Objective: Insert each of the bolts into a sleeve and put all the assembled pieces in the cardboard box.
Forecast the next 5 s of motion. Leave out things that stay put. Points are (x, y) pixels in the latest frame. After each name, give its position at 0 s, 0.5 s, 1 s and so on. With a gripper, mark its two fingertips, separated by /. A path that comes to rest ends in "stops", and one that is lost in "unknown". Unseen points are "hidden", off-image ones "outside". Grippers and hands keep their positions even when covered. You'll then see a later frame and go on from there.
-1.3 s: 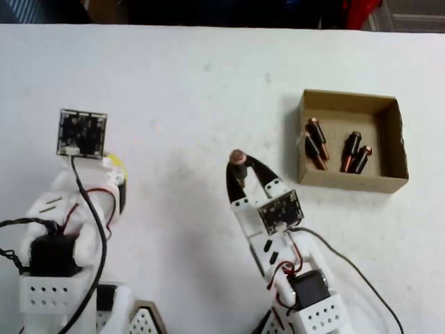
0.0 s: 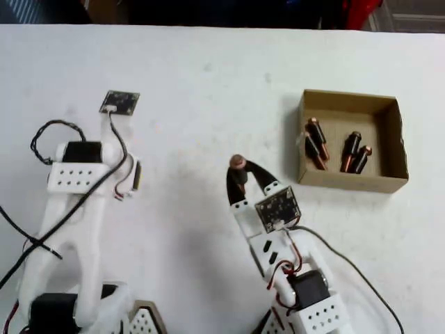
copper bolt with black sleeve: (239, 173) (239, 173) (239, 173) (239, 173) (239, 174) (240, 176) (279, 177) (304, 166) (334, 139) (353, 134) hidden
left gripper: (136, 167)/(124, 166) (127, 185)/(117, 184) (119, 202)/(110, 202) (124, 212)/(116, 211) (128, 217)/(120, 217) (130, 223)/(122, 222) (138, 225)/(130, 223) stops
right gripper: (229, 168)/(245, 161) (229, 168)/(245, 161) (229, 168)/(245, 161) (229, 168)/(245, 161) (230, 169)/(245, 162) (230, 170)/(245, 164) (269, 171)/(286, 167) (293, 161)/(311, 158) (326, 135)/(341, 134) (345, 133)/(360, 133) (340, 129)/(356, 129)

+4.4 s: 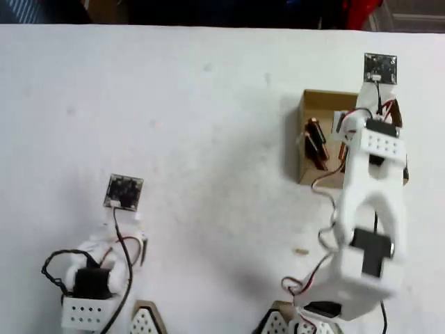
copper bolt with black sleeve: (353, 134) hidden hidden hidden (335, 139) stops
right gripper: (346, 134)/(361, 134) (341, 130)/(357, 130) (336, 126)/(353, 125) (332, 122)/(350, 121) (316, 138)/(332, 136) (308, 173)/(320, 172) (307, 185)/(316, 184) (314, 189)/(322, 189) (304, 196)/(312, 196) (295, 204)/(302, 204) (286, 211)/(293, 211)

